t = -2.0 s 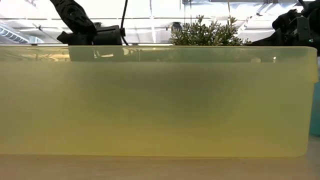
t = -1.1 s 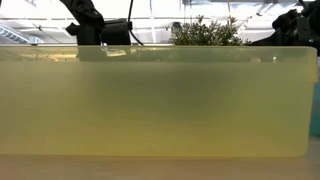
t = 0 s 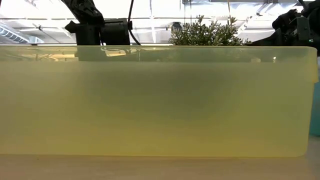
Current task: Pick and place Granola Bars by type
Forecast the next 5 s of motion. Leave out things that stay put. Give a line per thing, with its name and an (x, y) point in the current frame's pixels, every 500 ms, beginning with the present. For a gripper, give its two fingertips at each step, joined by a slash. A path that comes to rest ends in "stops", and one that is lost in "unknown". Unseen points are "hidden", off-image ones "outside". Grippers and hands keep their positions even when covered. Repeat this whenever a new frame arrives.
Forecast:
robot's left gripper: (92, 108)/(104, 109) (92, 110)/(103, 110) (91, 113)/(101, 114) (91, 113)/(101, 114) (91, 113)/(101, 114) (93, 114)/(97, 114) (95, 114)/(95, 114) (96, 114)/(96, 114) (122, 83)/(122, 83) (160, 41)/(160, 41) (171, 65)/(171, 65)

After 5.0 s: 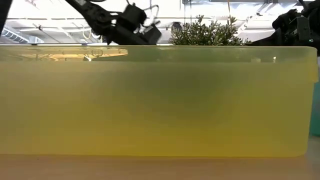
robot's left gripper: (171, 65)/(171, 65) (176, 80)/(176, 80) (175, 81)/(176, 80) (169, 76)/(171, 74) (162, 56)/(163, 54) (128, 53)/(128, 50) (75, 59)/(74, 51) outside outside outside outside

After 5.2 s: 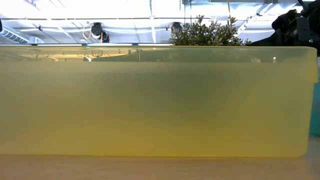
robot's left gripper: outside outside outside outside outside outside outside outside outside (20, 92)/(20, 92) (57, 69)/(57, 69)

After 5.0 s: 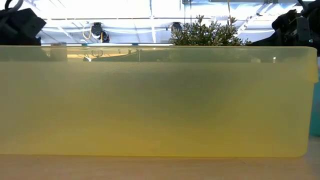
blue and white granola bar: (59, 63) (62, 57) (70, 51) (104, 26) (93, 6) (116, 29) (121, 58) hidden hidden hidden hidden
robot's left gripper: (57, 69)/(57, 69) (63, 62)/(63, 62) (72, 55)/(72, 55) (104, 24)/(104, 24) outside (125, 24)/(125, 24) (110, 64)/(110, 64) (111, 68)/(108, 61) (91, 59)/(82, 46) outside outside

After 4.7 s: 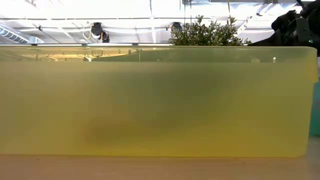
robot's left gripper: outside outside outside outside outside outside outside/(3, 98) outside/(14, 114) outside (0, 120)/(4, 120) (45, 88)/(46, 87)

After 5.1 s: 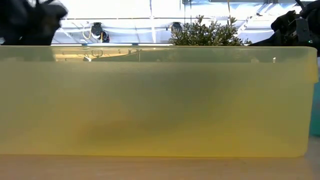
brown wrapped granola bar: hidden (99, 6) (111, 45) (111, 16) hidden hidden hidden (111, 42) hidden hidden hidden
robot's left gripper: (57, 75)/(58, 75) (112, 6)/(112, 4) (120, 48)/(119, 47) (133, 22)/(132, 21) outside outside outside outside (120, 56)/(120, 55) (109, 91)/(108, 90) (117, 87)/(113, 80)

